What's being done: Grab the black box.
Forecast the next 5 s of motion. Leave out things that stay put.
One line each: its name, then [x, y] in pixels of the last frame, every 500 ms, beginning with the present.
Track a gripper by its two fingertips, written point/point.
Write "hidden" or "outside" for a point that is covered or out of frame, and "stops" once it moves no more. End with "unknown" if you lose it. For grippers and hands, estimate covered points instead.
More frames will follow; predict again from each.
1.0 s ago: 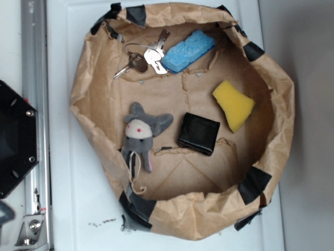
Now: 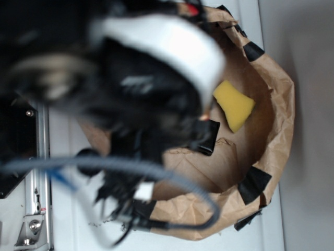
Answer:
black box: [199, 134] [199, 134] [199, 134] [199, 134] [199, 134] [199, 134] [201, 132] [198, 132] hidden [194, 136] [207, 139]
gray plush bunny: hidden hidden [142, 134] [142, 134] [142, 134] [143, 134] [144, 134] [141, 134] [128, 132] [133, 132] [138, 133]
robot gripper: [144, 152]/[154, 84] [170, 147]/[182, 84] [186, 143]/[199, 84] [189, 142]/[201, 85] [192, 141]/[202, 86] [200, 138]/[210, 87] [216, 135]/[225, 89] [198, 137]/[209, 96] [164, 153]/[186, 111] [169, 151]/[191, 110] [180, 150]/[204, 110]

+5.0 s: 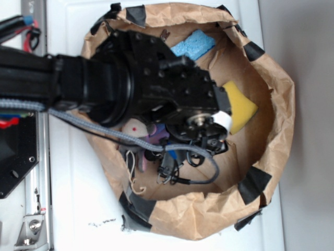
black box: [207, 139] [211, 159] [211, 169] [211, 169] [211, 169] hidden [210, 169] [209, 167] [191, 149] [181, 133] [178, 131]
robot gripper: [180, 150]/[204, 110] [190, 141]/[212, 99] [185, 128]/[206, 84] [166, 137]/[176, 82] [172, 161]/[178, 108] [201, 180]/[202, 130] [214, 186]/[210, 139] [213, 183]/[213, 143] [187, 164]/[198, 130] [177, 148]/[189, 115] [176, 146]/[186, 113]

